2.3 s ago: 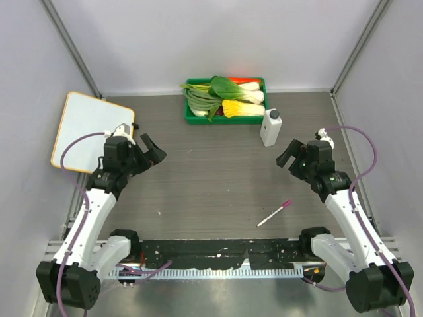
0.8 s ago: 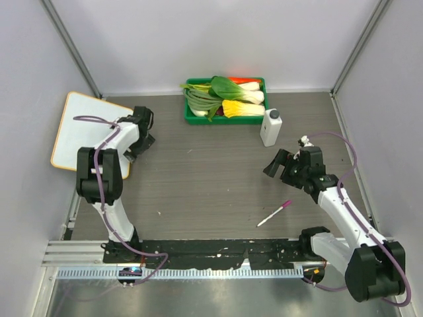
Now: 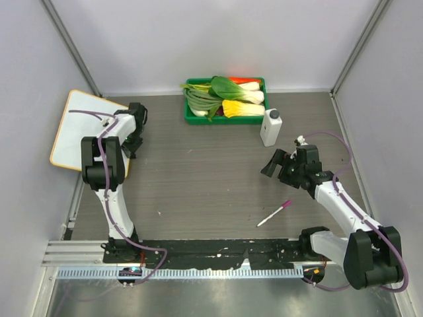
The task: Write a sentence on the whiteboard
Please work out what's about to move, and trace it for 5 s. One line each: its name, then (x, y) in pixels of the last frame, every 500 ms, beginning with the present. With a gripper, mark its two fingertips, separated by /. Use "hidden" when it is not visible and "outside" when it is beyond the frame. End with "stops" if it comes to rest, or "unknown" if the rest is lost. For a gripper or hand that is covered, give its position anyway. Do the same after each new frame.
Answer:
orange-framed whiteboard: (94, 135) (94, 135) (107, 135) (130, 137) (156, 143) (183, 150) (211, 157) (216, 158) stops
robot's left gripper: (128, 156)/(131, 153) (129, 154)/(130, 154) (138, 160)/(139, 159) (155, 167)/(156, 166) (175, 178)/(176, 178) (194, 187)/(195, 187) (207, 197)/(208, 197) (204, 196)/(209, 197) (197, 188)/(220, 194) (194, 183)/(220, 190) (220, 200)/(241, 213)

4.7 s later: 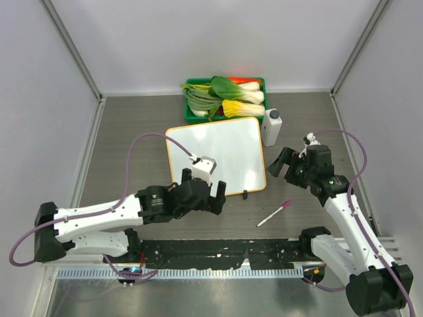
white marker with magenta cap: (274, 213) (274, 213) hidden hidden hidden (270, 182) (235, 156) (234, 153) (233, 156) (237, 158) (246, 157)
robot's left gripper: (202, 189)/(225, 199) (245, 212)/(264, 230) (263, 217)/(275, 232) (263, 217)/(267, 223) (264, 220)/(265, 221) (259, 194)/(259, 194) (228, 168)/(228, 168) (223, 165)/(223, 165) (223, 169)/(224, 170) (209, 164)/(227, 173) (222, 165)/(238, 173)
robot's right gripper: (268, 170)/(287, 178) (267, 170)/(286, 179) (269, 172)/(288, 182) (270, 171)/(289, 181) (275, 168)/(294, 178) (281, 153)/(301, 161) (261, 154)/(275, 158) (227, 161)/(234, 160) (226, 159)/(228, 159) (231, 160)/(232, 160) (238, 158)/(239, 159)

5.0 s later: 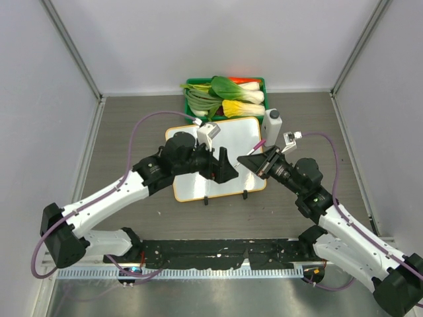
white marker with magenta cap: (246, 157) (243, 155) (240, 154) (237, 155) (242, 163) (244, 165) (242, 161) (243, 158) (245, 160) (248, 161) (250, 162)
robot's left gripper: (223, 165)/(238, 173) (231, 170)/(238, 174) (234, 173)/(235, 173) (223, 167)/(223, 168) (225, 180)/(225, 180) (228, 183)/(228, 184) (225, 178)/(226, 178) (226, 175)/(227, 176) (228, 177)/(228, 177) (229, 178)/(230, 178) (221, 170)/(232, 184)
robot's right gripper: (238, 158)/(239, 159) (239, 158)/(240, 158) (240, 158)/(241, 159) (235, 157)/(245, 158) (231, 168)/(233, 163) (231, 172)/(231, 167) (239, 174)/(240, 166) (235, 169)/(236, 164) (231, 169)/(231, 167) stops

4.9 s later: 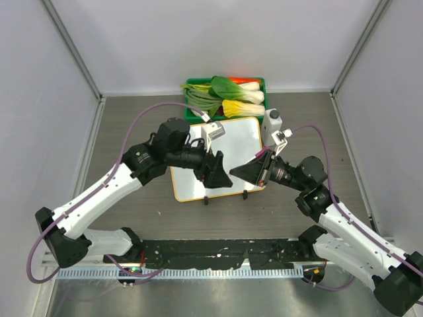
orange-framed whiteboard: (216, 158) (216, 158) (216, 158) (216, 158) (216, 158) (216, 158) (216, 158) (217, 167) (227, 179) (228, 183) (228, 184)
white marker with magenta cap: (250, 162) (254, 166) (256, 169) (256, 169) (257, 170) (257, 169) (257, 169) (257, 165) (258, 164) (258, 164) (261, 165)
robot's left gripper: (224, 171)/(232, 183) (197, 177)/(215, 184) (183, 186)/(205, 186) (195, 193)/(216, 195) (199, 199)/(214, 200) (202, 202)/(210, 203) (205, 203)/(208, 203) (206, 212)/(209, 212) (214, 226)/(217, 227) (210, 232)/(227, 235) (212, 228)/(237, 234)
robot's right gripper: (231, 171)/(231, 170) (241, 170)/(243, 169) (245, 173)/(247, 174) (244, 174)/(246, 174) (244, 175)/(246, 175) (244, 174)/(246, 174) (245, 173)/(247, 173) (245, 169)/(247, 169) (245, 167)/(247, 168) (246, 167)/(248, 168) (249, 169)/(251, 169)

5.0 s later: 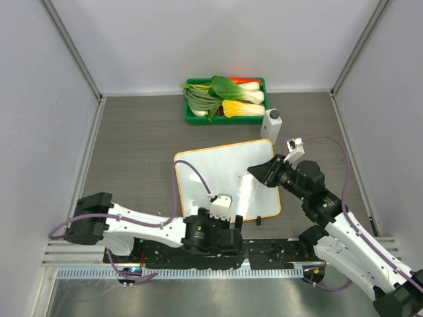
white marker with magenta cap: (262, 165) (264, 164) (266, 163) (267, 163) (268, 162) (269, 161) (265, 159) (248, 161) (234, 162) (229, 159) (225, 157)
robot's left gripper: (213, 228)/(238, 233) (217, 209)/(242, 216) (205, 179)/(229, 184) (175, 163)/(198, 160) (158, 175)/(175, 165) (163, 184)/(178, 174) (167, 182)/(180, 173) (172, 182)/(183, 173) (180, 179)/(190, 171) (182, 179)/(191, 172) (183, 180)/(192, 174)
robot's right gripper: (249, 169)/(251, 169) (251, 168)/(254, 168) (255, 166)/(257, 166) (254, 167)/(257, 167) (257, 164)/(259, 164) (257, 165)/(260, 165) (255, 162)/(257, 162) (237, 165)/(240, 165) (221, 169)/(224, 168) (218, 162)/(220, 161) (213, 164)/(215, 162)

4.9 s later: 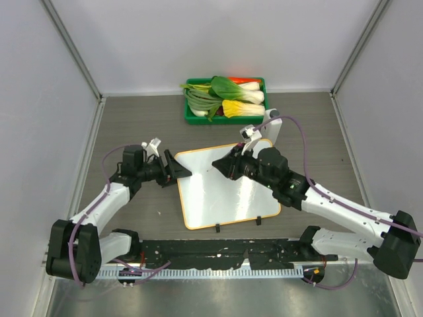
white marker with magenta cap: (225, 157) (223, 158) (220, 158) (220, 158) (218, 158) (214, 157) (210, 157) (207, 157) (208, 158) (212, 162) (214, 159)
robot's left gripper: (183, 179)/(191, 173) (179, 180)/(189, 174) (180, 181)/(189, 175) (181, 181)/(189, 176) (183, 180)/(187, 177) (185, 181)/(187, 179) stops
robot's right gripper: (213, 163)/(216, 162) (211, 166)/(213, 165) (208, 164)/(210, 163) (209, 165)/(211, 163) (209, 164)/(212, 163) (203, 164)/(206, 163) (198, 162)/(200, 161) (198, 162)/(201, 161) (198, 162)/(201, 161) (203, 166)/(205, 165) (204, 164)/(207, 163)

